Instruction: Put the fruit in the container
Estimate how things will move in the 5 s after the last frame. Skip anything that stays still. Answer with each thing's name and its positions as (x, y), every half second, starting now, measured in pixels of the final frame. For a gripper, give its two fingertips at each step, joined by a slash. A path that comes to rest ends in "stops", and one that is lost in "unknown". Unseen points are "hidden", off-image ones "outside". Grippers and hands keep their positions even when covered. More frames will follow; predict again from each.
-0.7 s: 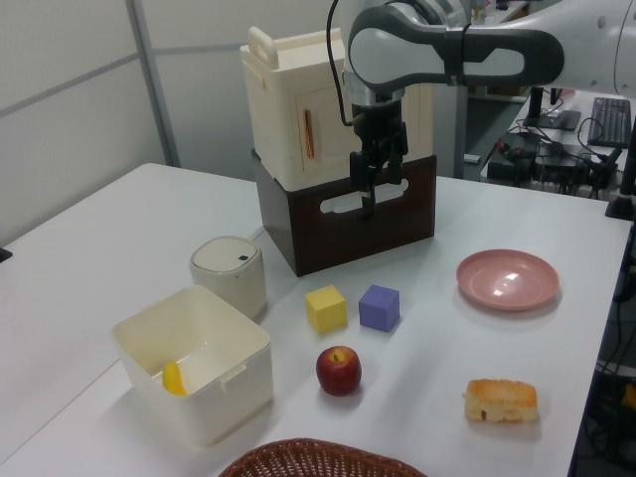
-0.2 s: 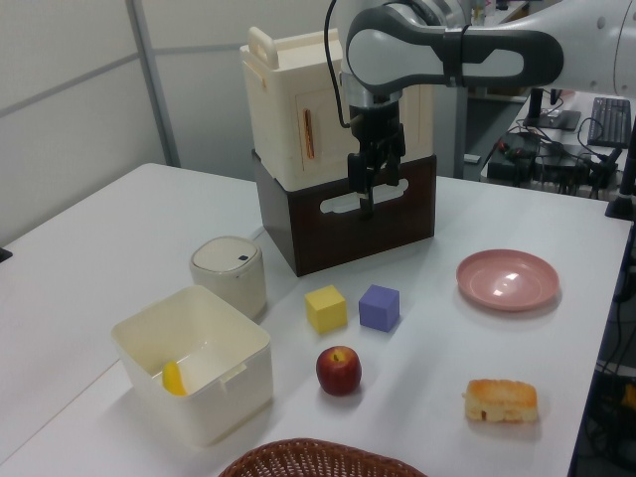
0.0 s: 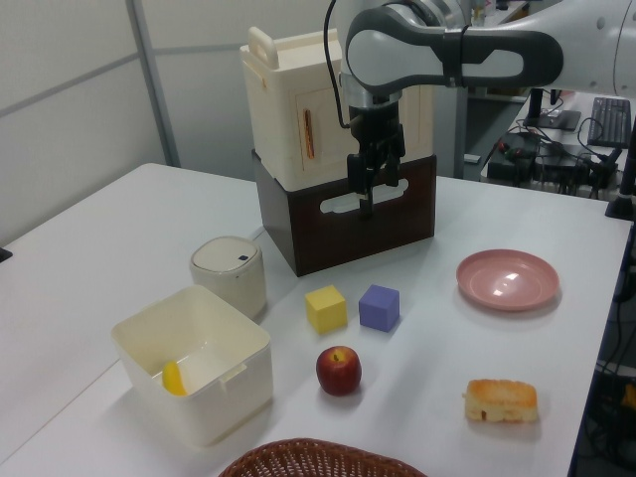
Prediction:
red apple: (339, 371) (339, 371) (339, 371) (339, 371) (339, 371) (339, 371) (339, 370) (336, 363) (291, 302) (209, 301) (187, 376)
gripper: (391, 188)/(367, 211) (385, 200)/(363, 224) (373, 232)/(358, 258) (360, 279)/(349, 308) (361, 309)/(349, 340) (352, 337)/(336, 371) (346, 348)/(331, 380) (343, 344)/(330, 372) (309, 286)/(287, 310) (231, 264)/(188, 275) (254, 257)/(209, 272)

